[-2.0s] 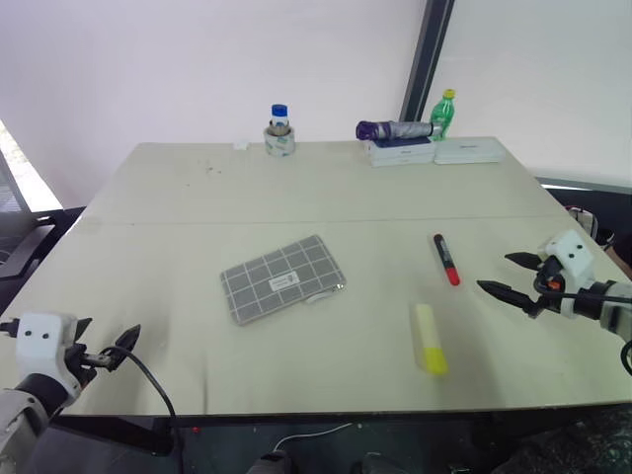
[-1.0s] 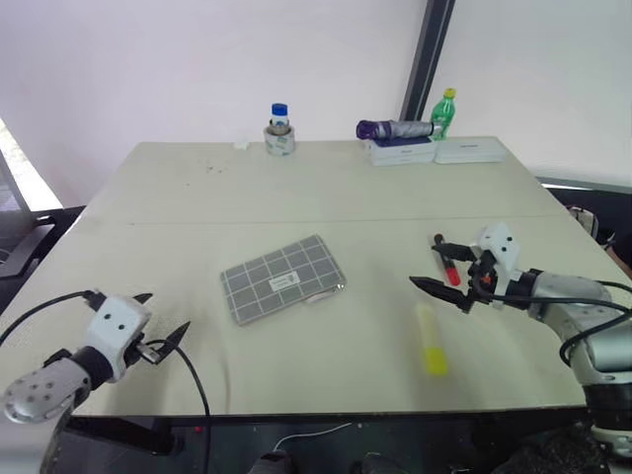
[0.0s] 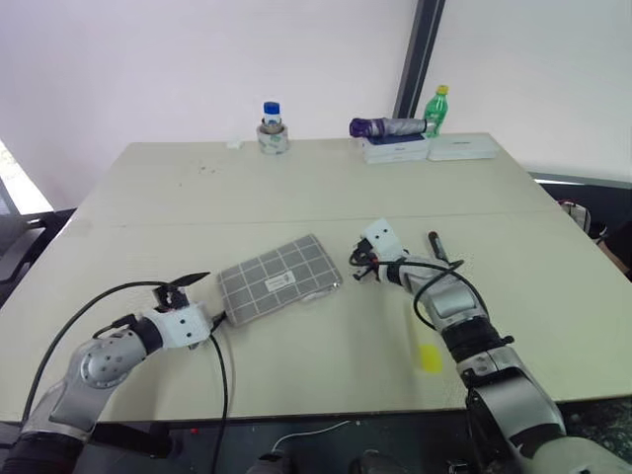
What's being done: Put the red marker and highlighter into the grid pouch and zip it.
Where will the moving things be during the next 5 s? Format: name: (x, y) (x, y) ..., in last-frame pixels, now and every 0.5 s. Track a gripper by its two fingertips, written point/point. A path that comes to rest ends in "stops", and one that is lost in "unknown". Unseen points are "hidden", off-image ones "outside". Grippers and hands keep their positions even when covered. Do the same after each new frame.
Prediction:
gray grid pouch: (279, 279) (278, 279) (267, 287) (263, 283) (271, 276) (280, 266) (290, 256) (302, 252) (329, 260) (332, 259) (329, 252)
left gripper: (210, 273)/(228, 311) (225, 273)/(238, 315) (236, 279)/(238, 333) (242, 305)/(236, 318) (245, 297)/(242, 308) (250, 285)/(249, 294) (254, 273)/(257, 279) (270, 276)/(274, 282) (284, 271)/(289, 277) (288, 272)/(293, 278) (290, 268)/(296, 274)
right gripper: (350, 261)/(354, 256) (337, 262)/(341, 257) (322, 269)/(326, 265) (321, 268)/(325, 264) (323, 262)/(331, 256) (326, 256)/(338, 247) (329, 249)/(345, 238) (319, 252)/(324, 248) (288, 284)/(292, 280) (292, 286)/(296, 281) (376, 288)/(391, 275)

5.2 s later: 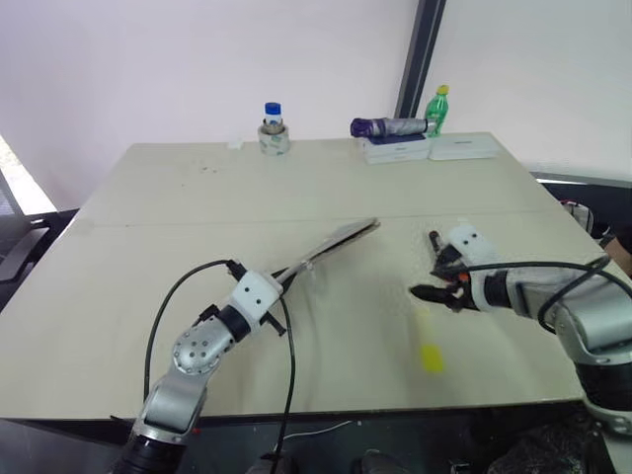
gray grid pouch: (328, 249) (336, 262) (338, 263) (338, 259) (339, 264) (343, 280) (346, 277) (352, 264) (340, 252) (324, 242) (332, 243)
yellow highlighter: (427, 337) (433, 337) (428, 318) (413, 284) (402, 278) (391, 293) (366, 287) (358, 262) (345, 245) (329, 229) (337, 234)
red and black marker: (441, 257) (443, 257) hidden hidden hidden (444, 258) (444, 258) hidden (444, 258) (443, 258) (424, 257)
left gripper: (291, 267)/(297, 273) (296, 276)/(302, 281) (298, 276)/(303, 282) (297, 272)/(303, 279) (303, 276)/(307, 284) (318, 290)/(315, 301) (321, 295)/(319, 306) (312, 278)/(318, 283) (302, 263)/(310, 267) (295, 255)/(303, 259) (301, 257)/(307, 262)
right gripper: (409, 289)/(430, 273) (418, 330)/(439, 316) (414, 323)/(432, 309) (404, 291)/(417, 275) (396, 287)/(407, 270) (392, 304)/(401, 287) (377, 297)/(387, 273) (392, 275)/(409, 240) (422, 266)/(439, 240) (441, 265)/(442, 249) (428, 265)/(430, 251)

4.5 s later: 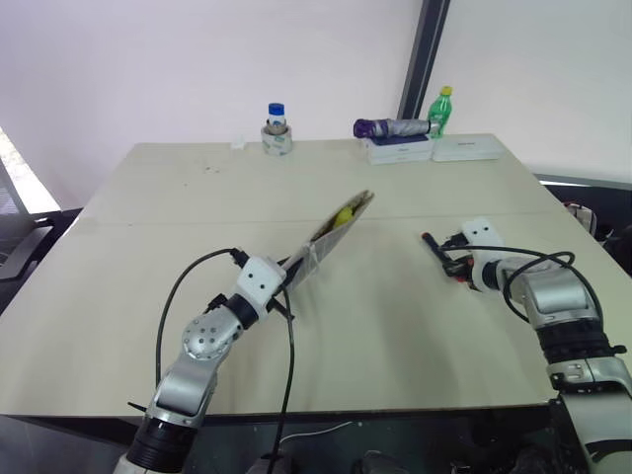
gray grid pouch: (324, 242) (332, 243) (340, 245) (347, 247) (356, 257) (365, 268) (369, 255) (364, 245) (361, 249) (357, 257) (354, 266)
yellow highlighter: (329, 229) (337, 234) (344, 239) (351, 244) hidden hidden (382, 247) hidden hidden hidden hidden
red and black marker: (443, 258) (424, 257) (405, 256) (389, 255) hidden hidden (371, 252) hidden hidden hidden hidden
left gripper: (295, 255)/(303, 259) (301, 257)/(307, 262) (307, 258)/(312, 264) (311, 260)/(315, 268) (323, 270)/(325, 278) (334, 281)/(336, 289) (332, 264)/(339, 269) (334, 257)/(342, 261) (328, 260)/(337, 266) (317, 263)/(328, 274) (306, 267)/(319, 282)
right gripper: (441, 265)/(442, 249) (428, 265)/(430, 251) (414, 265)/(417, 253) (403, 266)/(407, 255) (380, 274)/(385, 261) (358, 282)/(364, 268) (368, 272)/(375, 237) (346, 270)/(361, 243) (356, 261)/(370, 242) (385, 252)/(394, 241) (415, 244)/(419, 240)

